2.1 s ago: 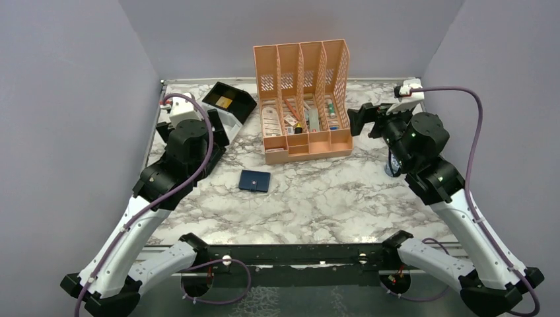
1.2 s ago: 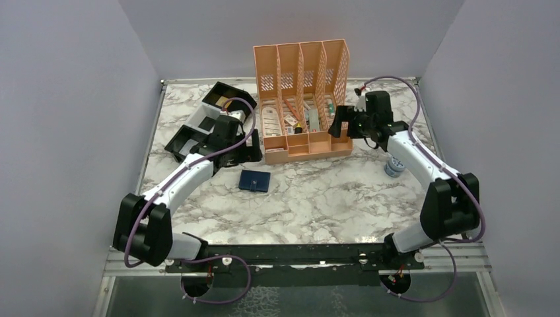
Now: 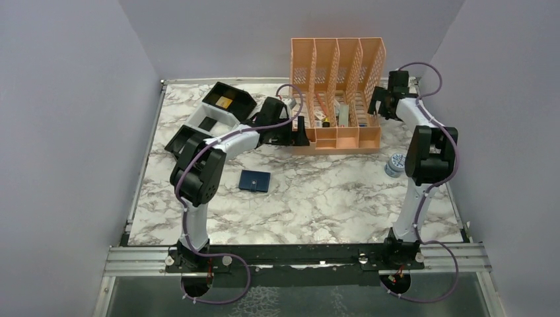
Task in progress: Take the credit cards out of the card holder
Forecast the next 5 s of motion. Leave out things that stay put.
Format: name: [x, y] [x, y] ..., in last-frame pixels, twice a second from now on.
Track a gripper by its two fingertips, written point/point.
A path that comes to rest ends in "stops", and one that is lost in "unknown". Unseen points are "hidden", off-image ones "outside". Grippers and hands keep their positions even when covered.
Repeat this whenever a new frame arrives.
orange mesh desk organizer: [337, 101] [338, 101] [343, 100] [353, 98] [367, 97] [377, 97] [382, 96] stops
black and white three-bin tray: [211, 125] [211, 125] [211, 125] [211, 125] [211, 125] [211, 125] [211, 125] [211, 125] [211, 123] [217, 120] [248, 127]
robot's left gripper: [292, 143]/[310, 142] [280, 148]/[301, 148] [251, 148]/[275, 147] [236, 159]/[261, 158] [236, 160]/[260, 158] [226, 132]/[249, 125] [228, 120]/[246, 110] [226, 115]/[238, 107] [230, 116]/[235, 112] [236, 121]/[241, 118] [267, 133]/[272, 131]
robot's right gripper: [373, 112]/[395, 118] [339, 100]/[359, 103] [323, 107]/[342, 107] [347, 108]/[367, 108] [379, 105]/[399, 108] [360, 97]/[378, 102] [354, 118]/[370, 122] [353, 129]/[367, 133] [352, 129]/[367, 133] [351, 132]/[366, 137] [350, 136]/[364, 142]

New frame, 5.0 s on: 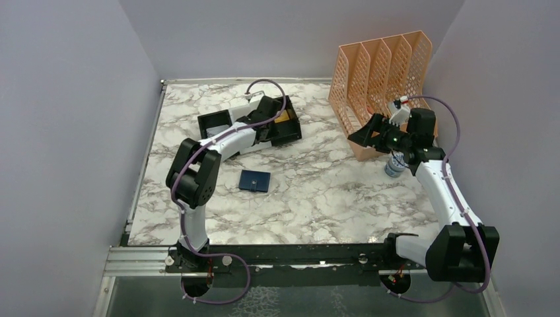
black and white three-bin tray: [250, 128] [269, 138] [277, 144] stops
navy blue card holder: [255, 181] [255, 181] [255, 181] [255, 181] [255, 181] [255, 181] [255, 181] [255, 181] [255, 181] [262, 187] [292, 212]
robot's left gripper: [268, 133]/[273, 131] [290, 147]/[295, 146] [292, 155]/[302, 152] [284, 149]/[306, 145] [232, 146]/[255, 136] [223, 178]/[244, 167] [230, 189]/[249, 177] [229, 190]/[247, 178] [229, 189]/[247, 177] [231, 189]/[248, 177] [241, 192]/[258, 182]
robot's right gripper: [350, 137]/[364, 142] [351, 138]/[365, 143] [350, 141]/[364, 146] [346, 145]/[359, 148] [295, 173]/[309, 172] [284, 177]/[301, 176] [283, 172]/[299, 169] [269, 180]/[278, 180] [266, 183]/[272, 184] [270, 185]/[270, 185] [304, 207]/[313, 210]

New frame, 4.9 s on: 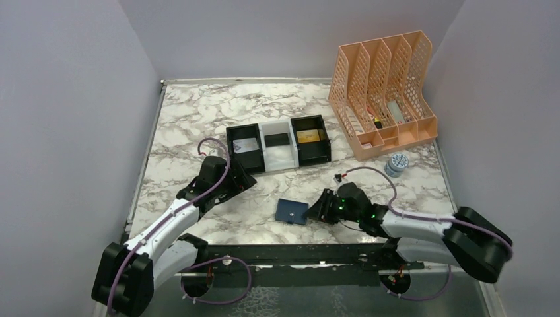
robot's left gripper: [239, 191]/[256, 180] [246, 192]/[264, 184] [247, 191]/[265, 184] [271, 203]/[287, 202] [274, 210]/[287, 211] [280, 211]/[291, 212] [283, 213]/[291, 214] [287, 213]/[287, 213] [281, 213]/[289, 215] [286, 215]/[287, 215] [276, 216]/[285, 218]
robot's right gripper: [304, 213]/[309, 215] [289, 197]/[301, 190] [292, 214]/[300, 207] [299, 219]/[301, 219] stops

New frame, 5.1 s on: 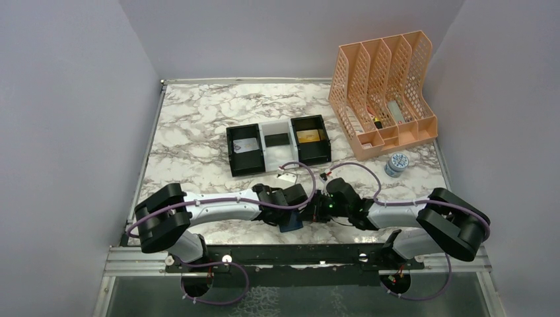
navy blue card holder: [290, 216] [290, 215] [290, 215] [291, 210] [295, 207] [299, 206] [300, 204] [300, 204] [292, 205] stops
robot's left gripper: [274, 217]/[284, 219] [266, 215]/[277, 217] [270, 218]/[272, 218] [280, 210]/[280, 211] [285, 206]/[285, 206] [288, 205]/[289, 205] [293, 199]/[294, 199] [295, 199]/[295, 199] [264, 203]/[264, 203] [260, 215]/[260, 215] [261, 214]/[261, 214]
robot's right gripper: [299, 217]/[299, 217] [300, 216]/[300, 216] [300, 216]/[300, 216] [298, 212]/[302, 212] [296, 200]/[308, 199] [294, 204]/[305, 202] [308, 199]/[317, 198] [311, 194]/[323, 194] [299, 205]/[307, 205] [297, 208]/[305, 208] [296, 200]/[304, 200]

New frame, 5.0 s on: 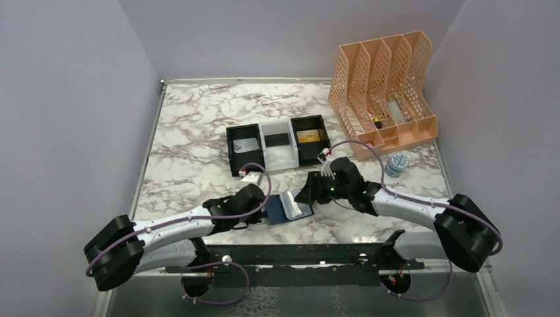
navy blue card holder: [289, 208] [289, 207] [290, 207] [290, 207] [290, 207] [293, 206] [298, 206] stops
robot's left gripper: [261, 214]/[261, 214] [262, 213]/[262, 213] [263, 211]/[263, 211] [265, 210]/[265, 210] [265, 209]/[266, 209] [267, 208]/[267, 208] [272, 210]/[273, 210] [257, 203]/[274, 204] [268, 196]/[288, 199] [288, 202]/[292, 203] [283, 210]/[283, 210]
robot's right gripper: [295, 199]/[304, 198] [294, 202]/[302, 202] [290, 201]/[297, 200] [297, 200]/[306, 199] [293, 202]/[300, 201] [287, 200]/[294, 200] [283, 201]/[289, 201] [286, 193]/[292, 192] [304, 180]/[320, 182] [308, 188]/[320, 190] [295, 202]/[299, 202]

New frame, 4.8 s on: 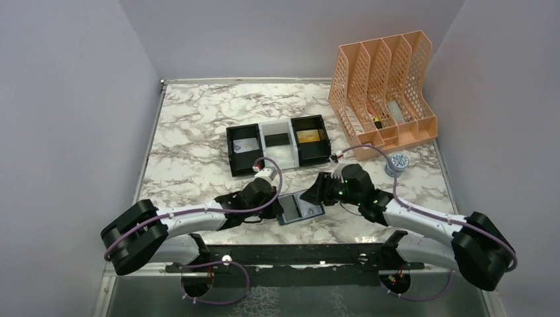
robot's right gripper: [301, 196]/[308, 196] [292, 202]/[296, 202] [293, 200]/[298, 200] [293, 203]/[296, 203] [293, 204]/[295, 204] [295, 204]/[295, 204] [296, 205]/[296, 205] [296, 204]/[296, 204] [298, 203]/[298, 203] stops

